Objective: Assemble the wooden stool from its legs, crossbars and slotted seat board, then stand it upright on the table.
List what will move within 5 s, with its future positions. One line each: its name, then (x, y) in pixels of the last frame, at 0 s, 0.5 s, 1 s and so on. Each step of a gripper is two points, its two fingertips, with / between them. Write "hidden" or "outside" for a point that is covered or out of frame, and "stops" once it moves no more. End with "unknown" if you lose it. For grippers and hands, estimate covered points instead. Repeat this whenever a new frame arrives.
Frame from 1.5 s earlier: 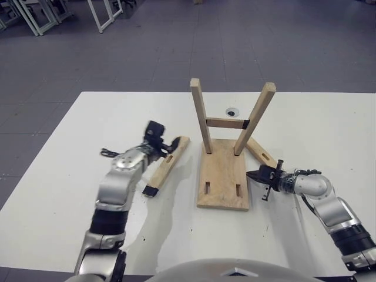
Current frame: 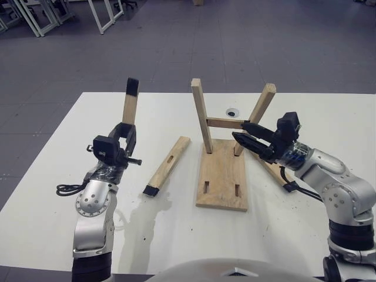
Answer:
short wooden crossbar with black ends: (130, 108) (229, 93) (231, 96) (231, 97) (281, 135) (279, 137) (278, 138) (284, 133) (294, 122) (293, 143) (289, 141)
slotted wooden leg: (271, 163) (271, 163) (271, 163) (271, 163) (271, 163) (271, 163) (270, 162) (273, 162) (278, 162) stops
left gripper: (122, 123)/(134, 126) (206, 107)/(217, 118) (207, 109)/(219, 122) (206, 112)/(219, 129) (190, 143)/(201, 155) (188, 144)/(199, 156) (186, 145)/(197, 157) (185, 146)/(195, 158) stops
right gripper: (232, 133)/(241, 124) (231, 87)/(239, 88) (234, 77)/(240, 79) (236, 79)/(242, 79) (281, 122)/(287, 121) (280, 125)/(285, 124) (278, 128)/(283, 126) (284, 123)/(290, 121) (296, 112)/(303, 110) (294, 133)/(300, 131) (289, 131)/(295, 129)

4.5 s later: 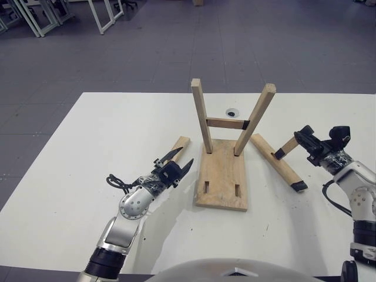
short wooden crossbar with black ends: (293, 143) (289, 141) (292, 144) (297, 147) (300, 145) (300, 145) (300, 145) (300, 145) (299, 145) (297, 142) (313, 107)
slotted wooden leg: (278, 162) (278, 162) (283, 164) (292, 168) (292, 166) (292, 166) (292, 166) (292, 166) (291, 166) (291, 163) (294, 130)
left gripper: (183, 147)/(194, 158) (183, 147)/(194, 158) (183, 148)/(194, 159) (183, 149)/(194, 160) (183, 148)/(194, 160) (183, 150)/(193, 161) (181, 153)/(192, 163) (179, 156)/(190, 166) (176, 156)/(187, 165) (170, 140)/(183, 149) (174, 102)/(187, 105)
right gripper: (294, 133)/(300, 131) (289, 131)/(295, 129) (290, 135)/(297, 133) (294, 138)/(300, 136) (295, 130)/(304, 128) (294, 112)/(306, 110) (300, 102)/(316, 101) (313, 99)/(332, 98) (292, 174)/(307, 172) (288, 174)/(304, 173) (291, 145)/(306, 147)

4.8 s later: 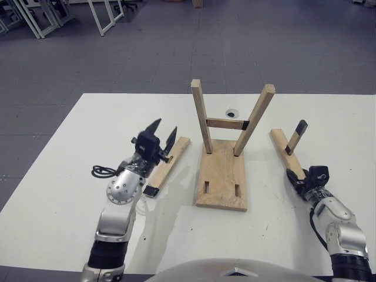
wooden stool seat with two attached legs: (227, 153) (227, 153) (227, 153) (227, 153) (227, 153) (227, 153) (227, 153) (230, 149) (233, 143) (233, 143) (236, 140)
short wooden crossbar with black ends: (296, 137) (339, 61) (317, 19) (293, 36) (270, 54) (246, 66) (226, 113) (229, 130) (239, 140) (239, 146) (248, 154)
slotted wooden leg: (290, 159) (300, 86) (267, 56) (246, 72) (224, 88) (211, 100) (187, 126) (190, 138) (201, 146) (205, 152) (215, 155)
left gripper: (161, 118)/(177, 126) (194, 77)/(201, 73) (224, 73)/(234, 69) (234, 88)/(243, 86) (243, 102)/(253, 102) (231, 109)/(240, 110) (201, 133)/(213, 145) (202, 144)/(214, 158) (210, 152)/(222, 165) (212, 156)/(223, 169) (220, 156)/(229, 172)
right gripper: (287, 169)/(302, 169) (297, 110)/(313, 113) (278, 93)/(291, 95) (266, 110)/(277, 110) (253, 126)/(262, 125) (247, 143)/(255, 135) (236, 183)/(239, 163) (240, 184)/(240, 163) (248, 176)/(244, 155) (249, 175)/(248, 155) (264, 165)/(273, 145)

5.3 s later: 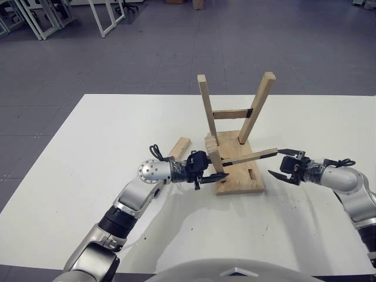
wooden stool seat with two attached legs: (236, 140) (233, 145) (227, 148) (227, 145) stops
short wooden crossbar with black ends: (250, 157) (245, 167) (242, 169) (243, 166) stops
slotted wooden leg: (216, 159) (209, 167) (206, 171) (208, 168) stops
slotted wooden leg: (167, 166) (167, 166) (167, 166) (167, 166) (167, 166) (167, 166) (159, 138) (167, 89) (244, 58) (269, 62) (283, 69)
left gripper: (220, 159)/(229, 174) (212, 167)/(224, 183) (210, 169)/(221, 185) (209, 166)/(220, 185) (180, 157)/(193, 175) (153, 167)/(169, 179) (142, 156)/(158, 161) (146, 121)/(161, 123) (189, 105)/(203, 116) (199, 114)/(213, 128) (187, 113)/(200, 126)
right gripper: (268, 170)/(276, 151) (261, 170)/(268, 152) (260, 173)/(267, 154) (261, 174)/(268, 155) (261, 177)/(268, 158) (259, 179)/(266, 160) (263, 145)/(271, 131) (258, 99)/(269, 92) (223, 91)/(227, 89) (226, 87)/(215, 84) (238, 93)/(234, 87)

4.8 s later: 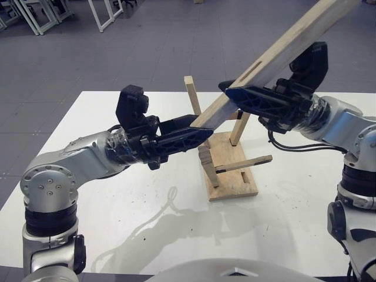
wooden stool seat with two attached legs: (227, 144) (227, 144) (224, 145) (220, 146) (220, 145) (225, 139) (227, 134) (226, 130) (223, 129) (221, 125) (232, 122)
short wooden crossbar with black ends: (243, 164) (243, 164) (230, 166) (215, 167) (207, 164) (211, 154) (213, 146) (213, 139) (209, 139) (204, 135) (209, 128)
slotted wooden leg: (209, 166) (209, 166) (196, 163) (180, 159) (173, 152) (180, 142) (184, 133) (184, 126) (180, 126) (178, 122) (189, 115)
slotted wooden leg: (271, 65) (300, 76) (289, 103) (269, 132) (256, 151) (252, 154) (246, 153) (240, 145) (235, 144) (229, 140) (234, 135)
left gripper: (200, 116)/(214, 131) (168, 108)/(180, 119) (159, 118)/(171, 128) (156, 134)/(168, 144) (146, 122)/(162, 133) (127, 70)/(153, 83) (145, 52)/(171, 70) (220, 88)/(233, 112) (218, 115)/(226, 136) (209, 102)/(220, 124) (182, 47)/(206, 70)
right gripper: (224, 91)/(218, 85) (257, 96)/(259, 90) (253, 121)/(256, 113) (239, 151)/(242, 140) (230, 168)/(234, 156) (228, 167)/(236, 154) (225, 164)/(236, 151) (221, 156)/(234, 145) (218, 155)/(231, 144) (214, 153)/(228, 140) (224, 149)/(239, 137)

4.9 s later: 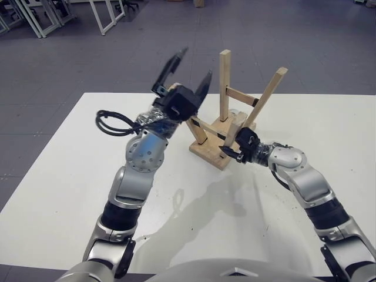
wooden stool seat with two attached legs: (231, 122) (235, 123) (236, 125) (236, 128) (236, 128) (234, 128) (231, 130) (229, 134) stops
short wooden crossbar with black ends: (209, 128) (211, 128) (201, 122) (191, 116) (189, 115) (190, 117) (185, 120) (179, 125) (177, 126) (182, 124) (183, 123)
slotted wooden leg: (188, 115) (191, 114) (187, 108) (184, 102) (183, 101) (182, 102) (178, 106) (172, 109) (171, 110) (179, 107) (181, 106)
slotted wooden leg: (233, 135) (236, 136) (214, 134) (193, 133) (191, 133) (198, 135) (192, 140) (183, 146) (182, 147) (179, 141) (179, 140)
left gripper: (188, 47)/(211, 70) (158, 49)/(184, 68) (158, 74)/(178, 92) (158, 100)/(172, 115) (179, 113)/(189, 131) (190, 123)/(196, 134) (182, 131)/(187, 143) (168, 140)/(175, 155) (158, 28)/(178, 31) (181, 69)/(196, 80) (176, 102)/(186, 116)
right gripper: (219, 146)/(234, 135) (246, 158)/(258, 142) (250, 160)/(260, 145) (254, 163)/(262, 147) (258, 159)/(266, 145) (265, 154)/(274, 139) (259, 160)/(267, 145) (249, 170)/(256, 154) (247, 174)/(254, 159) (245, 175)/(252, 161) (244, 177)/(252, 162)

